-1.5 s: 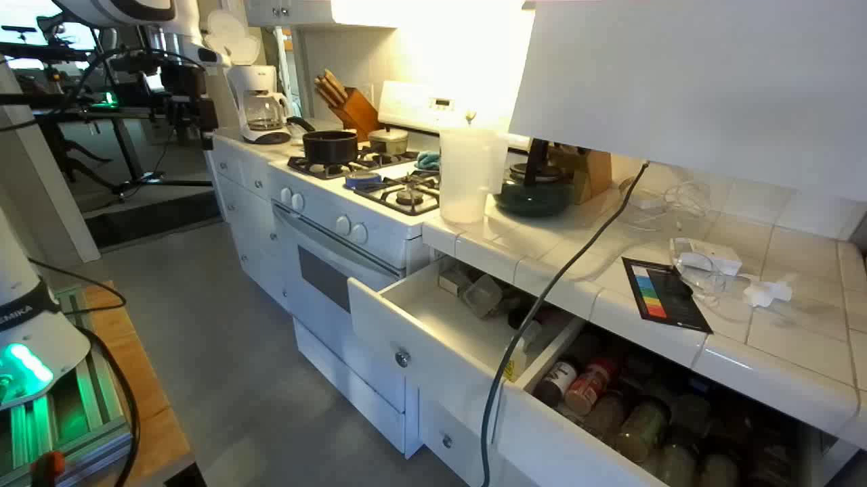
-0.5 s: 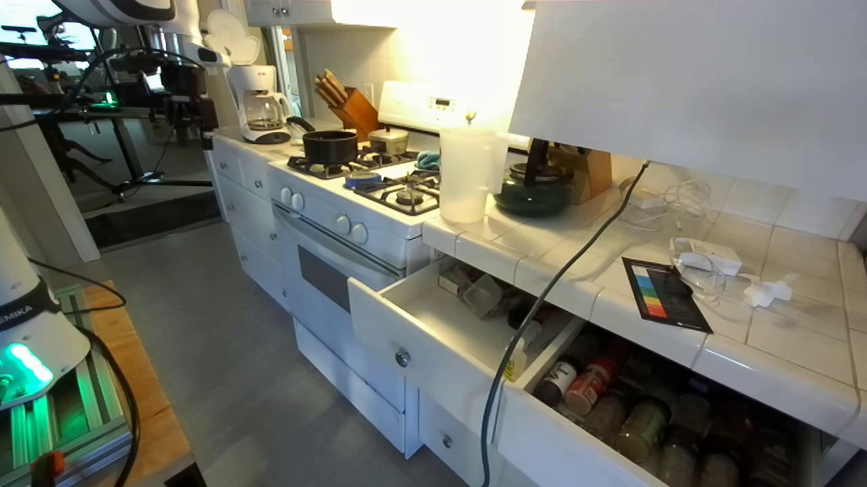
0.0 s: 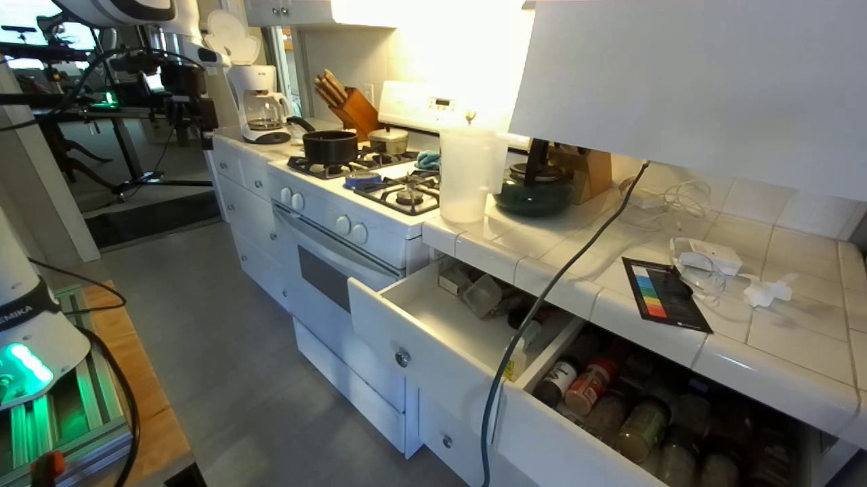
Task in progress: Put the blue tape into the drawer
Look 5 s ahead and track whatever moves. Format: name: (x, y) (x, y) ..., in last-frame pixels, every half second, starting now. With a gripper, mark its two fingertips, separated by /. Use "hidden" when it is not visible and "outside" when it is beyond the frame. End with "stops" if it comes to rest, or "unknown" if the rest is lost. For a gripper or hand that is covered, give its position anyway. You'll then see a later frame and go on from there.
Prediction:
gripper: (209, 149)/(188, 147) (211, 149)/(190, 146) (241, 141)/(230, 135) (285, 142)/(283, 129) (314, 142)/(317, 128) (315, 142)/(321, 127) (332, 145)/(348, 127) (333, 160)/(357, 147) (333, 170)/(356, 161) (338, 175)/(359, 164) (342, 183)/(362, 172)

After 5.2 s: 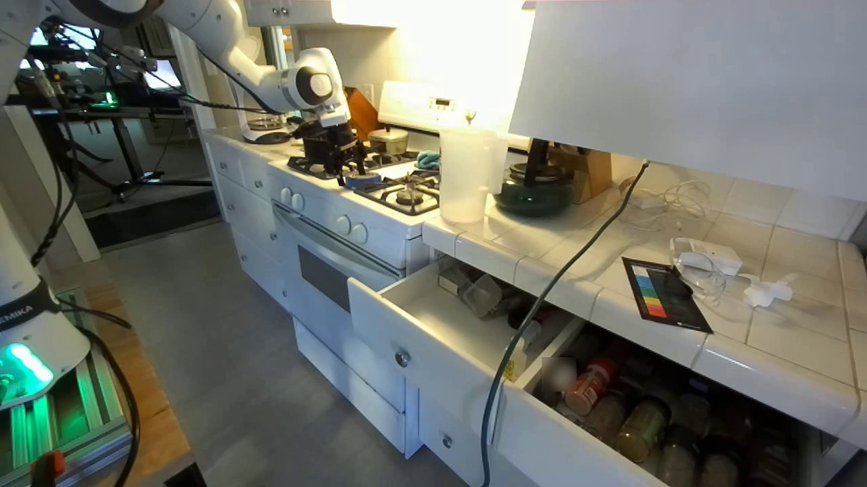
blue tape roll: (363, 180) (363, 173) (363, 167) (362, 160) (349, 149) (336, 138) (334, 134) (363, 150) (393, 176) (421, 218) (435, 239)
gripper: (344, 186)/(363, 175) (349, 190)/(361, 183) (354, 187)/(358, 184) (354, 169)/(358, 166) (333, 139)/(337, 138) (321, 136)/(324, 135) (319, 138)/(322, 137) (346, 149)/(349, 149) (391, 184)/(393, 184) (413, 237)/(417, 235) (420, 245)/(424, 242)

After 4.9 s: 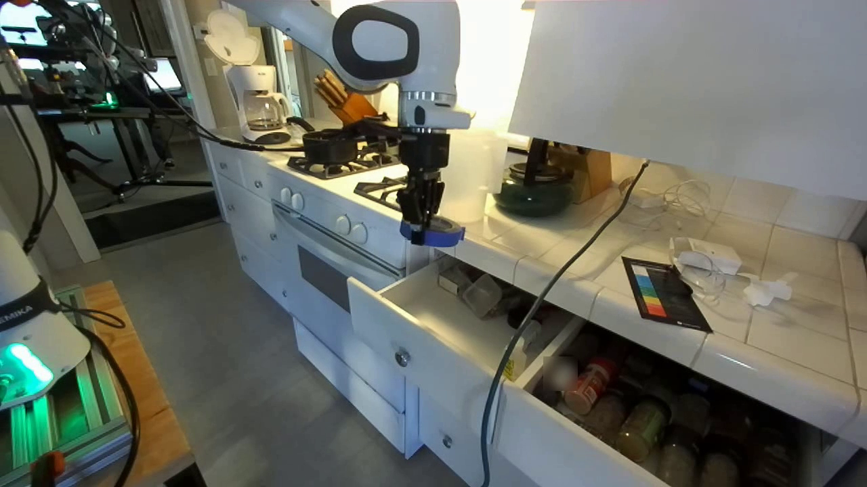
blue tape roll: (432, 231) (444, 259) (457, 287) (475, 307) (485, 331) (484, 336) stops
gripper: (419, 244)/(423, 242) (425, 272)/(429, 269) (441, 301)/(445, 297) (454, 319)/(460, 315) (463, 344)/(469, 340) (465, 358)/(472, 354) (464, 354)/(478, 347) (454, 334)/(485, 320) (440, 292)/(468, 279) (434, 314)/(443, 293) (416, 345)/(411, 316)

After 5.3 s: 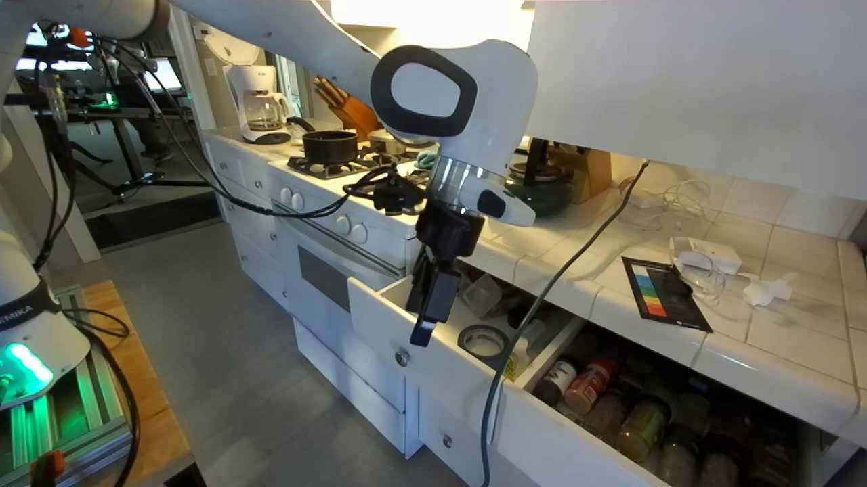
blue tape roll: (484, 341) (484, 341) (484, 341) (484, 341) (484, 341) (484, 341) (484, 341) (495, 332) (510, 320) (518, 314) hidden
white drawer with metal knob: (450, 333) (450, 333) (450, 333) (450, 333) (450, 333) (450, 333) (450, 333) (463, 325) (478, 316) (487, 310) (496, 303)
white spice drawer: (648, 425) (648, 425) (648, 425) (648, 425) (648, 425) (648, 425) (648, 425) (655, 421) (666, 415) (674, 410) (684, 401)
gripper: (418, 343)/(413, 314) (420, 380)/(409, 348) (435, 407)/(411, 378) (425, 379)/(391, 356) (431, 376)/(388, 357) (441, 372)/(407, 349) (445, 366)/(411, 343) (465, 356)/(429, 336) (497, 359)/(460, 339) (506, 352)/(469, 334) (525, 324)/(489, 312)

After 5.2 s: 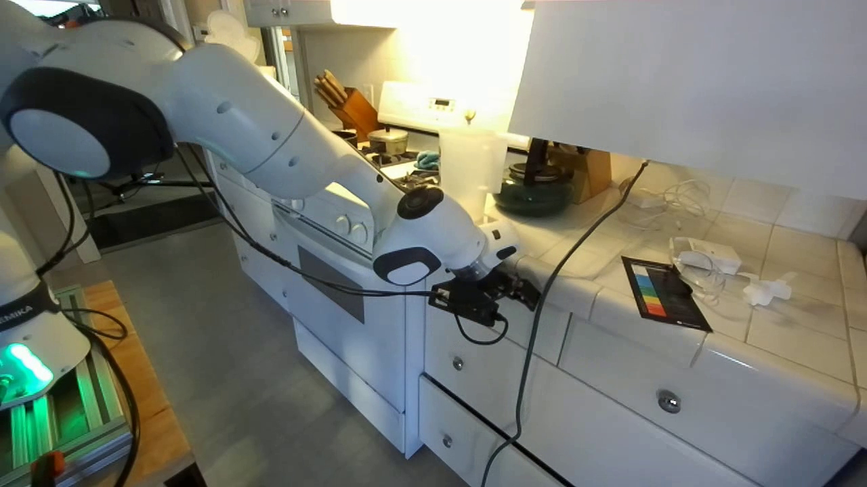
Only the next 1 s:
gripper: (531, 309)/(496, 299) (532, 327)/(493, 315) (507, 311)/(466, 293)

